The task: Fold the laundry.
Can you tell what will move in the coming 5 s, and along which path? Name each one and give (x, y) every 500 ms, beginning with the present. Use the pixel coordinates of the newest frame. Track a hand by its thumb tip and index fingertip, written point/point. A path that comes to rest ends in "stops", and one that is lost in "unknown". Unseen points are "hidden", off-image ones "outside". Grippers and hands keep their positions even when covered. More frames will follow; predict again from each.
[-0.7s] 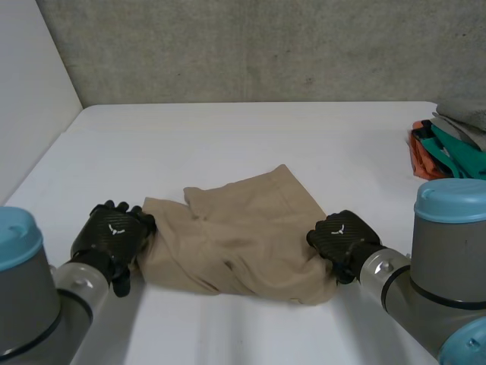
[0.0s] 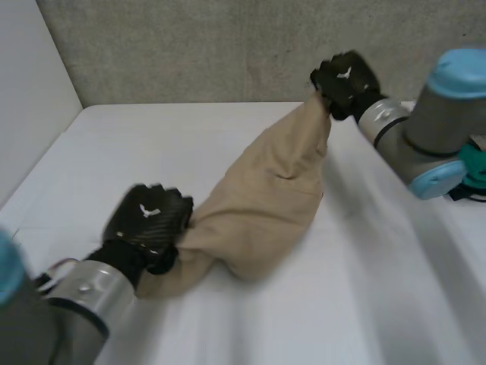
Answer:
tan shorts: (252, 201) (254, 209) (256, 218) (269, 220) (286, 220) (287, 220) (294, 233) (295, 237) (294, 235) (284, 215) (263, 148)
left robot hand: (173, 252)/(188, 224) (169, 275)/(182, 237) (164, 298)/(176, 251) (163, 272)/(174, 237) (163, 234)/(173, 216) (175, 231)/(183, 213) (170, 243)/(181, 221) (169, 247)/(180, 222) (169, 245)/(180, 220) (156, 245)/(166, 223) (155, 109)/(163, 85)
right robot hand: (330, 109)/(317, 88) (317, 189)/(300, 152) (303, 268)/(284, 215) (324, 258)/(305, 222) (353, 227)/(335, 214) (366, 208)/(344, 141) (345, 273)/(330, 218) (340, 309)/(326, 259) (345, 327)/(327, 277) (365, 249)/(352, 228) (364, 94)/(352, 73)

